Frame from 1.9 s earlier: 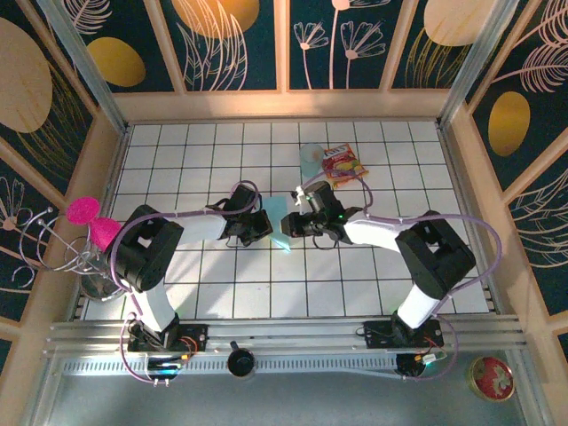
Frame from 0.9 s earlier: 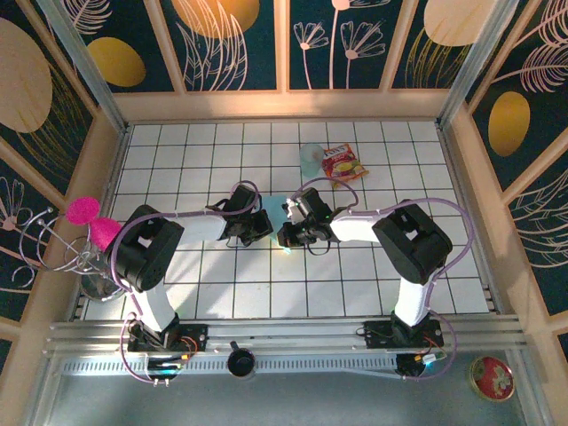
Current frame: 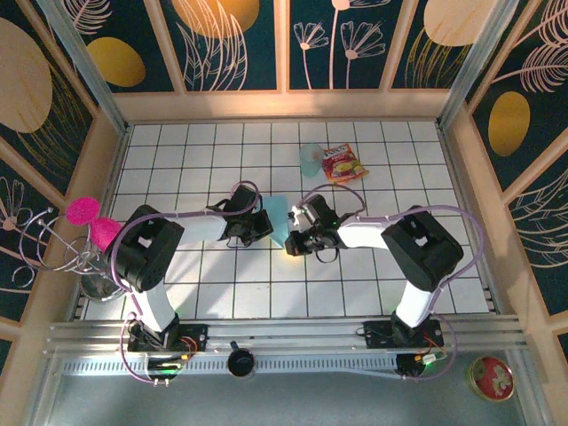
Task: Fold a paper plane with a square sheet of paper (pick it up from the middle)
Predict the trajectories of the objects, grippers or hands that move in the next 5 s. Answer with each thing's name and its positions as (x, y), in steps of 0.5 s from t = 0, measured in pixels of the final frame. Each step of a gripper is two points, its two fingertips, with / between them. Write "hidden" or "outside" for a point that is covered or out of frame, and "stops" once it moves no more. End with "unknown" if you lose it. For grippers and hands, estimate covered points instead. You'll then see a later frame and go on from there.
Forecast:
robot's left gripper: (268, 231)/(268, 231) (269, 231)/(269, 231) (269, 231)/(269, 231) (277, 235)/(277, 235) (274, 237)/(274, 237) (257, 220)/(257, 220) (244, 213)/(246, 212) (245, 218)/(253, 211) (251, 220)/(258, 212) (257, 226)/(263, 219) (259, 226)/(264, 220)
robot's right gripper: (286, 250)/(286, 250) (287, 242)/(287, 242) (285, 244)/(285, 244) (285, 243)/(285, 243) (286, 242)/(286, 242) (286, 239)/(287, 239) (287, 236)/(289, 236) (275, 218)/(284, 219) (273, 220)/(281, 222) (276, 223)/(284, 225) (278, 224)/(285, 225)

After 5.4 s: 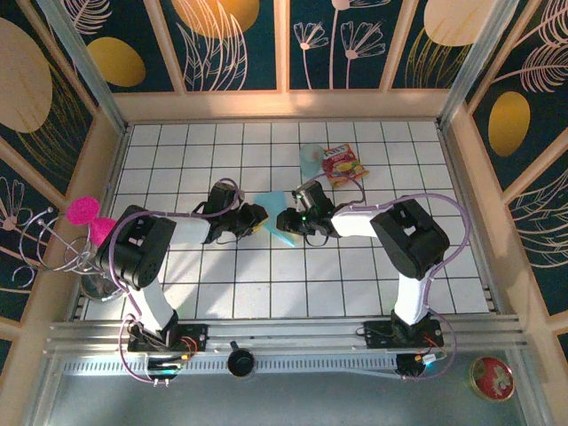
robot's left gripper: (263, 222)/(267, 217) (266, 219)/(271, 214) (265, 217)/(266, 217) (267, 210)/(267, 210) (268, 207)/(268, 207) (267, 208)/(267, 208) (263, 209)/(267, 205) (239, 191)/(247, 183) (243, 211)/(250, 204) (256, 223)/(264, 216) (259, 218)/(268, 211)
robot's right gripper: (278, 224)/(285, 225) (279, 224)/(286, 225) (278, 224)/(286, 225) (277, 215)/(289, 212) (276, 229)/(287, 225) (278, 226)/(286, 222) (279, 226)/(282, 224) (273, 232)/(275, 231) stops

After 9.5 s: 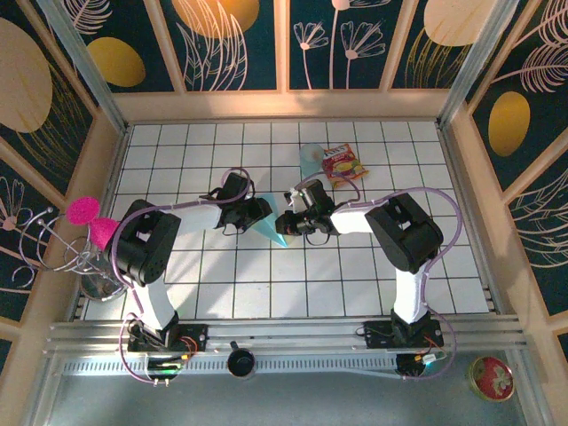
robot's left gripper: (256, 219)/(267, 212) (252, 212)/(264, 204) (265, 211)/(268, 208) (269, 214)/(271, 213) (271, 218)/(272, 217) (272, 214)/(274, 213) (272, 214)/(273, 213) (270, 216)/(271, 215) (266, 211)/(269, 209) (251, 220)/(259, 214) (241, 213)/(247, 207)
robot's right gripper: (275, 228)/(276, 228) (274, 230)/(275, 230) (275, 229)/(276, 230) (276, 228)/(277, 229) (276, 228)/(278, 229) (281, 224)/(287, 226) (284, 228)/(289, 230) (285, 229)/(289, 230) (281, 229)/(287, 230) (276, 230)/(282, 230) (273, 231)/(279, 231)

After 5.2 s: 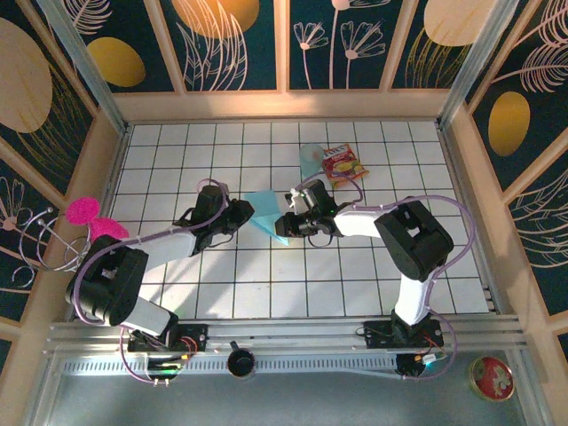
robot's left gripper: (249, 212)/(252, 209) (267, 228)/(268, 227) (273, 231)/(274, 231) (273, 231)/(273, 231) (269, 229)/(270, 228) (254, 221)/(256, 219) (240, 212)/(245, 209) (249, 229)/(257, 221) (254, 228)/(261, 220) (260, 222)/(265, 216) (261, 216)/(262, 215)

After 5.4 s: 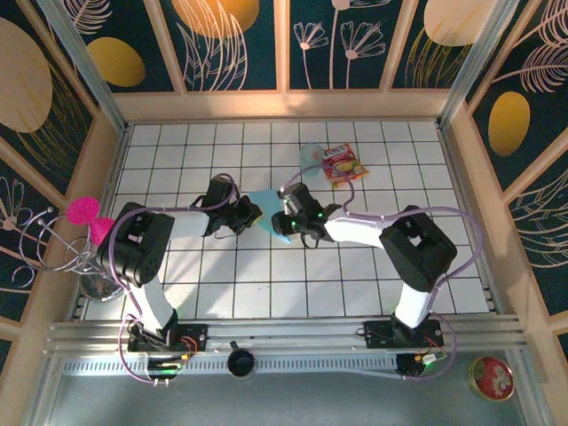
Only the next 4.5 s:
robot's left gripper: (261, 215)/(261, 215) (261, 213)/(261, 213) (260, 213)/(260, 213) (259, 214)/(259, 214) (259, 212)/(259, 212) (259, 212)/(259, 212) (247, 210)/(254, 203) (237, 209)/(245, 201) (252, 220)/(258, 213) (256, 223)/(263, 216)
robot's right gripper: (276, 222)/(283, 220) (276, 230)/(283, 228) (276, 229)/(284, 225) (270, 226)/(280, 220) (272, 230)/(280, 224) (274, 229)/(279, 225) (274, 230)/(276, 229) stops

